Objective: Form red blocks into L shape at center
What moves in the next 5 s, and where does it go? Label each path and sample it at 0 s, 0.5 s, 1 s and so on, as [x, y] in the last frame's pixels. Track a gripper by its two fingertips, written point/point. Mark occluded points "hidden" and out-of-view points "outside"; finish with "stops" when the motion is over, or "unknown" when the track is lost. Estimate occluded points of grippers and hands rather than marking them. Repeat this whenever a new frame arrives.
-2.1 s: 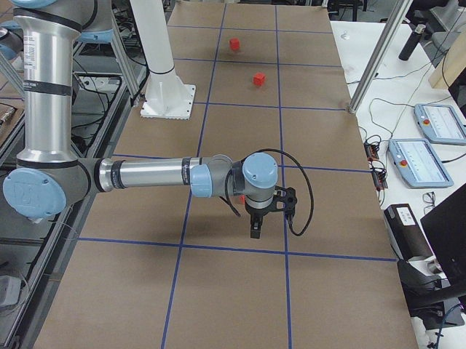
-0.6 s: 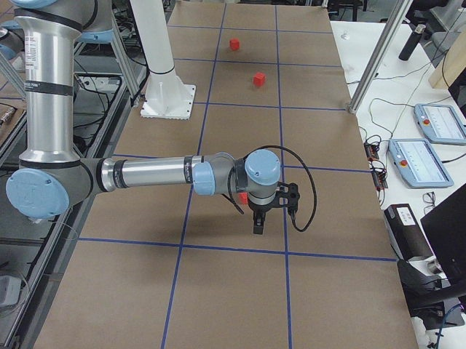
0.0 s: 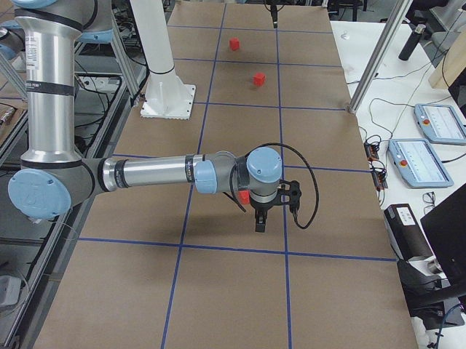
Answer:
red block: [258, 79] [258, 79] [258, 79] [258, 79] [259, 79] [259, 79] [259, 79] [261, 75] [266, 81] [274, 91] [277, 98]
robot's left gripper: [275, 21]/[275, 27] [261, 49]/[260, 56] [262, 61]/[256, 69] [264, 69]/[258, 77] [265, 73]/[259, 81] [264, 75]/[258, 82] [262, 76]/[257, 83] [263, 73]/[260, 78] [271, 80]/[270, 85] [278, 91]/[278, 97] [279, 95]/[279, 101]

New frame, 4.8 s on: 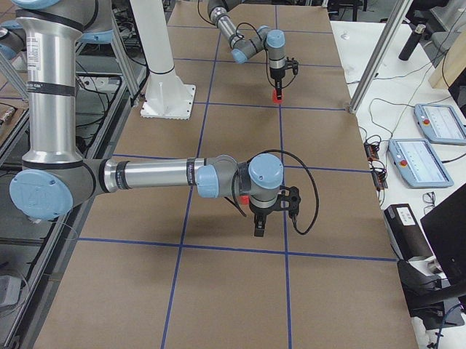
robot's left gripper: [278, 94]/[279, 99] [279, 96]/[279, 102] [278, 98]/[279, 104] [278, 99]/[278, 105] [277, 99]/[277, 105] [278, 96]/[279, 105] [288, 87]/[290, 96] [294, 75]/[297, 82] [290, 54]/[293, 61] [289, 48]/[290, 55] [289, 47]/[290, 55]
robot's right gripper: [261, 205]/[259, 230] [261, 205]/[259, 231] [260, 206]/[259, 231] [260, 206]/[259, 231] [261, 206]/[259, 231] [268, 197]/[268, 222] [274, 178]/[275, 201] [266, 168]/[272, 188] [256, 172]/[263, 190] [246, 179]/[254, 197] [240, 186]/[248, 203]

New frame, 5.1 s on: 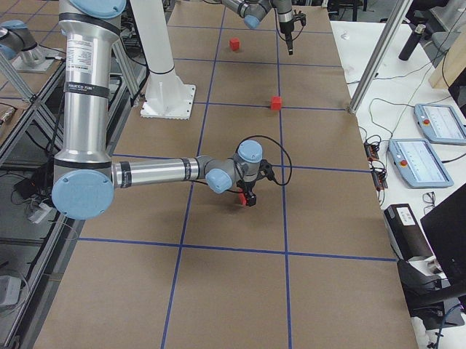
red block: [246, 196] [250, 187] [254, 177] [256, 157] [257, 127] [257, 98] [257, 95] [259, 99] [261, 102] stops
robot's right gripper: [239, 187]/[248, 204] [239, 190]/[245, 205] [242, 186]/[246, 196] [258, 145]/[260, 155] [254, 111]/[255, 119] [252, 95]/[253, 102] [252, 93]/[252, 99] [255, 98]/[255, 104] [257, 100]/[257, 107] stops

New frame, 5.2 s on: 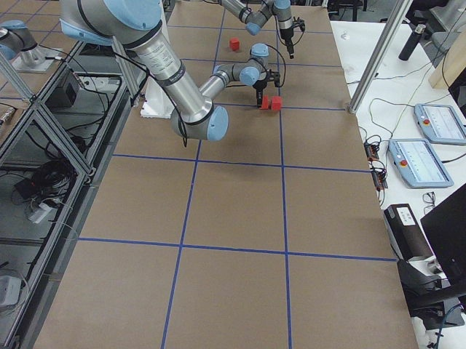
robot's left gripper: [288, 51]/[291, 58] [288, 51]/[291, 58] [288, 51]/[291, 58] [288, 51]/[291, 58] [288, 51]/[291, 58] [288, 51]/[291, 58] [288, 51]/[291, 58] [288, 51]/[291, 58] [285, 46]/[288, 53] [266, 33]/[268, 39] [251, 22]/[254, 30]
robot's right gripper: [259, 100]/[259, 107] [260, 101]/[261, 107] [261, 100]/[261, 106] [261, 99]/[262, 106] [262, 100]/[263, 106] [263, 100]/[264, 107] [263, 100]/[264, 107] [264, 97]/[264, 108] [270, 88]/[270, 100] [279, 82]/[278, 95] [285, 91]/[285, 104]

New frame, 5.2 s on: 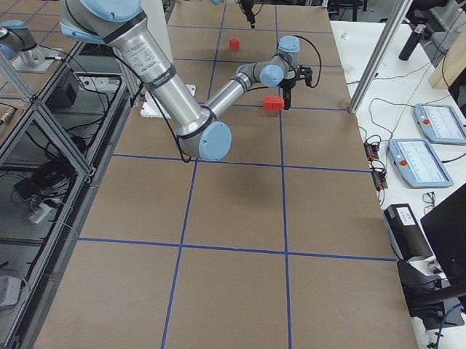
red block: [234, 44] [234, 44] [234, 44] [234, 44] [234, 44] [236, 44] [238, 43] [244, 45] [262, 55] [274, 62] hidden
robot's left gripper: [248, 21]/[252, 28] [240, 29]/[245, 35] [235, 33]/[240, 40] [233, 36]/[238, 43] [231, 38]/[236, 45] [231, 39]/[236, 46] [232, 41]/[235, 45] [243, 44]/[248, 48] [260, 53]/[267, 57] [274, 65]/[283, 67] [281, 77]/[290, 78]
robot's right gripper: [285, 95]/[286, 109] [285, 99]/[287, 113] [284, 99]/[286, 113] [284, 99]/[286, 113] [284, 100]/[286, 114] [284, 100]/[285, 114] [284, 100]/[285, 114] [284, 101]/[285, 115] [284, 104]/[285, 118] [286, 111]/[288, 125] [285, 120]/[289, 134]

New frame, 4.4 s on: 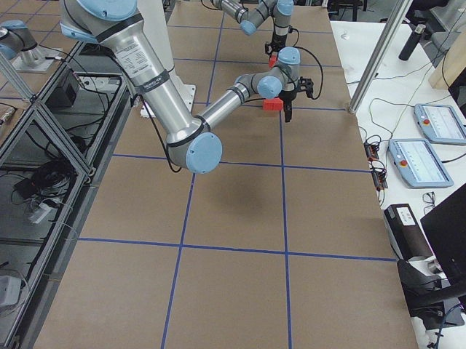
robot's left gripper: [270, 61]/[278, 64] [281, 74]/[290, 75] [278, 83]/[287, 84] [277, 88]/[286, 89] [276, 93]/[285, 93] [274, 95]/[283, 95] [272, 96]/[281, 96] [271, 96]/[281, 97] [268, 95]/[283, 96] [269, 94]/[284, 95] [269, 88]/[284, 89]
robot's right gripper: [285, 107]/[287, 122] [285, 119]/[289, 133] [284, 123]/[288, 138] stops

